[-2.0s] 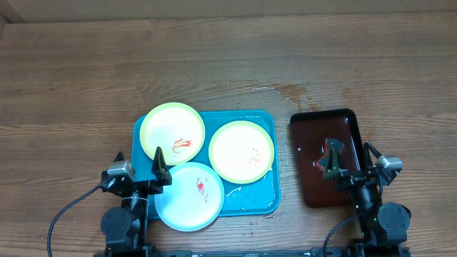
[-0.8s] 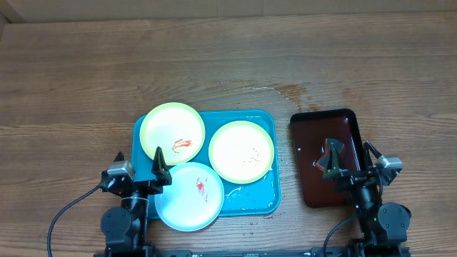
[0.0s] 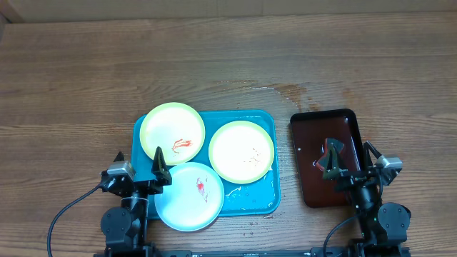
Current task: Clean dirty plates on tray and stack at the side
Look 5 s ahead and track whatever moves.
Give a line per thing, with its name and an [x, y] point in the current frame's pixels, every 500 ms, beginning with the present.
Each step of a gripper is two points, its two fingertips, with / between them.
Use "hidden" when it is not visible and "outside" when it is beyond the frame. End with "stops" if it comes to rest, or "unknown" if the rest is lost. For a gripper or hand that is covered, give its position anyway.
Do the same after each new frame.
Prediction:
robot's left gripper: [123, 153]/[158, 148] [123, 153]/[158, 148] [123, 153]/[158, 148] [123, 153]/[158, 148] [123, 153]/[158, 148] [123, 153]/[158, 148] [123, 153]/[158, 148] [125, 151]/[160, 148] [134, 127]/[170, 128] [174, 129]/[203, 123] [196, 114]/[230, 123]
robot's right gripper: [331, 147]/[364, 145] [331, 147]/[364, 145] [331, 147]/[364, 145] [328, 149]/[360, 146] [322, 149]/[352, 150] [308, 154]/[338, 172] [330, 128]/[365, 139] [324, 132]/[358, 144] [322, 137]/[356, 148] [322, 137]/[356, 148] [319, 141]/[353, 153]

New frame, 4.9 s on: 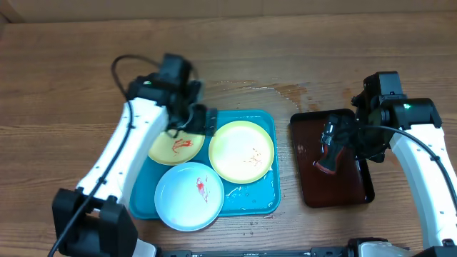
robot's left gripper: [183, 123]/[217, 127] [204, 116]/[239, 124] [203, 116]/[238, 124] [203, 115]/[238, 123] [204, 113]/[239, 121] [205, 110]/[240, 118] [204, 110]/[239, 118] [204, 111]/[239, 119] [205, 109]/[240, 117] [205, 108]/[240, 116] [206, 106]/[241, 114]
robot's right gripper: [320, 140]/[354, 152] [314, 155]/[342, 167] [319, 144]/[342, 159] [329, 148]/[334, 152] [323, 139]/[353, 156] [311, 146]/[345, 162] [305, 161]/[333, 179] [323, 164]/[335, 175] [321, 169]/[342, 184] [326, 149]/[347, 157] [323, 156]/[343, 161]

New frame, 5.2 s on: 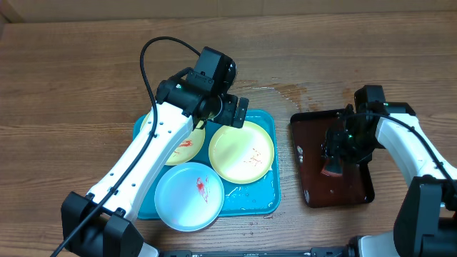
red and dark sponge: [333, 158] [333, 157] [329, 152] [332, 144] [330, 149] [329, 155] [329, 155] [329, 155] [330, 147] [334, 145] [339, 145]
robot's left gripper: [206, 105]/[241, 113] [207, 104]/[242, 112] [207, 105]/[242, 113] [207, 104]/[242, 112] [218, 111]/[228, 114] [210, 158]/[227, 160] [202, 153]/[217, 152] [213, 157]/[214, 157] stops
robot's right gripper: [322, 156]/[342, 161] [322, 162]/[336, 166] [329, 159]/[329, 159] [334, 150]/[334, 150] [330, 161]/[330, 161] [329, 159]/[329, 159] [329, 160]/[329, 160] [329, 161]/[329, 161] [331, 152]/[331, 152] [326, 162]/[326, 162] [333, 146]/[333, 146]

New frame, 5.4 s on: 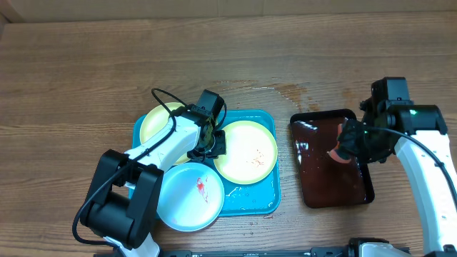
red and dark sponge: [343, 145] [317, 148] [284, 157] [256, 149] [236, 146] [250, 158] [256, 145] [238, 144] [234, 152] [249, 152] [257, 153]
robot's right gripper: [344, 150]/[344, 150] [321, 161]/[321, 161] [283, 173]/[283, 173] [260, 157]/[260, 157] [238, 153]/[238, 153] [254, 164]/[254, 164] [260, 142]/[260, 142] [235, 148]/[235, 148] [230, 154]/[230, 154] [261, 146]/[261, 146] [259, 160]/[259, 160]

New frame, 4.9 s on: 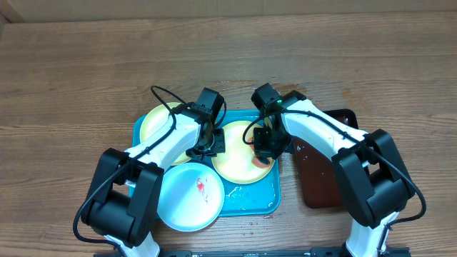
red and dark sponge: [261, 153] [240, 152] [239, 145] [256, 154] [249, 146] [251, 148] [245, 163] [244, 163] [243, 163] [241, 163] [259, 138]
robot's right gripper: [263, 160]/[263, 160] [230, 163]/[230, 163] [241, 141]/[241, 141] [262, 164]/[262, 164] [247, 148]/[247, 148] [270, 158]/[270, 158] [248, 170]/[249, 170] [244, 154]/[244, 154] [270, 155]/[270, 155] [241, 169]/[241, 169] [263, 137]/[263, 137]

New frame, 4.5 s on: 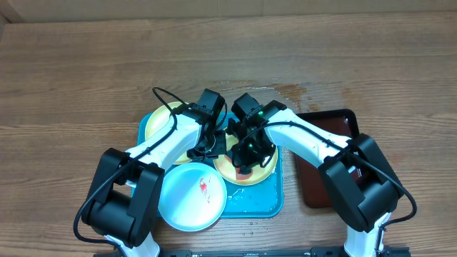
yellow plate with red specks: [246, 154] [246, 152] [248, 147] [267, 124] [282, 121] [292, 125] [301, 129] [310, 127] [326, 126] [326, 117] [324, 116]
red and dark sponge: [241, 163] [259, 138] [294, 136] [335, 131] [353, 149] [356, 147] [377, 143] [410, 143] stops
robot's left gripper: [214, 155]/[214, 155] [215, 154]/[215, 154] [215, 152]/[216, 152] [233, 117]/[233, 117] [250, 111]/[250, 111] [265, 116]/[265, 116] [271, 116]/[272, 116] [282, 112]/[282, 112] [308, 113]/[308, 113] [314, 109]/[314, 109] [313, 108]/[313, 108]
robot's right gripper: [241, 169]/[241, 169] [263, 137]/[263, 137] [298, 138]/[299, 138] [339, 131]/[339, 131] [358, 155]/[358, 155] [361, 154]/[361, 154] [374, 139]/[374, 139] [424, 143]/[424, 143] [420, 141]/[420, 141] stops

